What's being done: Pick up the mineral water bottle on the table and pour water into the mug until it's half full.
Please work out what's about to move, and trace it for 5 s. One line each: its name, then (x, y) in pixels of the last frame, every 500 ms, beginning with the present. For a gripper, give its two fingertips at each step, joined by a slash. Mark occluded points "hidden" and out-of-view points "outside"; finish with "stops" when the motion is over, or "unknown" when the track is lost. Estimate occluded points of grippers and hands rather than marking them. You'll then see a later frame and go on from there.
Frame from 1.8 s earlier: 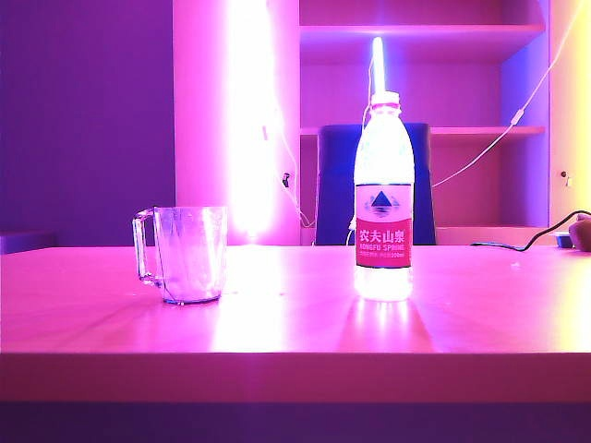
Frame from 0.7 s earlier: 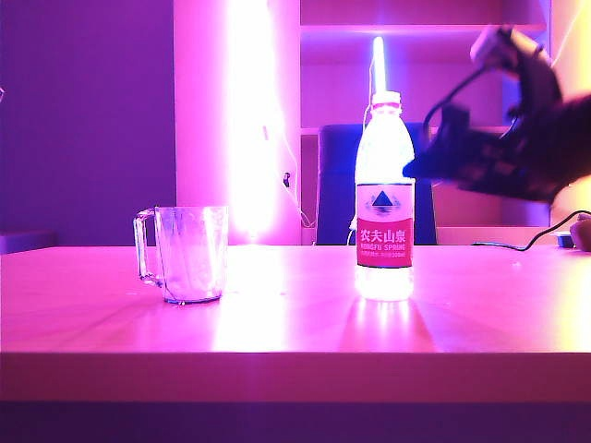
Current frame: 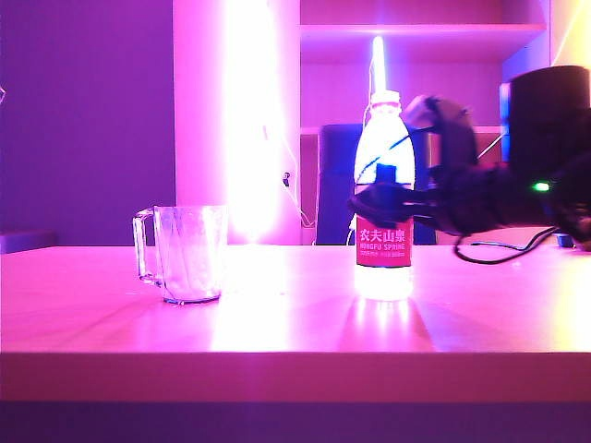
clear water bottle with red label: (384, 198) (352, 177) (322, 164) (302, 188) (313, 185) (311, 173) (314, 164) (312, 159) (311, 161) (345, 179) (374, 197)
robot's right gripper: (351, 206)/(400, 212) (343, 216)/(368, 220) (312, 194)/(332, 178) (313, 216)/(318, 188) (328, 208)/(328, 179) (329, 193)/(324, 163) (333, 181)/(327, 151) (329, 178)/(323, 147) (314, 182)/(316, 151) (299, 193)/(331, 188) (351, 217)/(384, 219)

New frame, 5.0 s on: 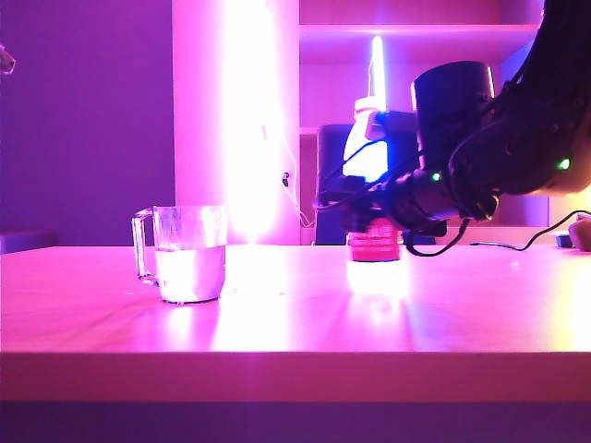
robot's right gripper: (350, 217)/(385, 219) (341, 196)/(401, 200) (342, 163)/(409, 170) outside outside outside (455, 52)/(456, 52) outside outside outside outside

